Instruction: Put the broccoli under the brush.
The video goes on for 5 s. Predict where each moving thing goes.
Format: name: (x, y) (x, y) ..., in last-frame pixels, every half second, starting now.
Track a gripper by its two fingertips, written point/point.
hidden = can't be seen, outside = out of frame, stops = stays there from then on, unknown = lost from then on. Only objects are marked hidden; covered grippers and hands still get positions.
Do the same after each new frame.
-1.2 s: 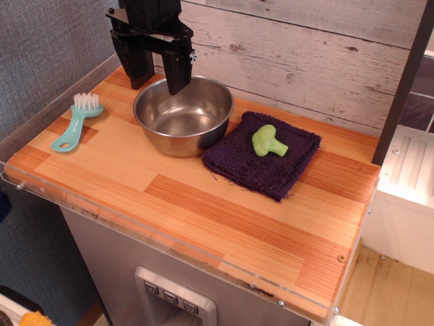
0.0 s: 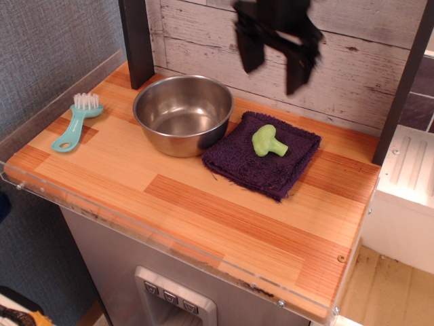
green toy broccoli: (268, 141) (268, 141) (268, 141) (269, 143) (269, 142) (268, 137) (230, 132) (137, 130) (77, 135) (66, 153) (56, 172)
black robot gripper: (251, 71)/(293, 93) (252, 94)/(291, 116) (253, 117)/(290, 139) (255, 130)/(283, 147) (256, 133)/(279, 146) (255, 130)/(280, 145) (217, 127)/(245, 144) (123, 126)/(154, 142) (71, 126)/(102, 141) (76, 125)/(110, 142) (81, 124)/(118, 143)

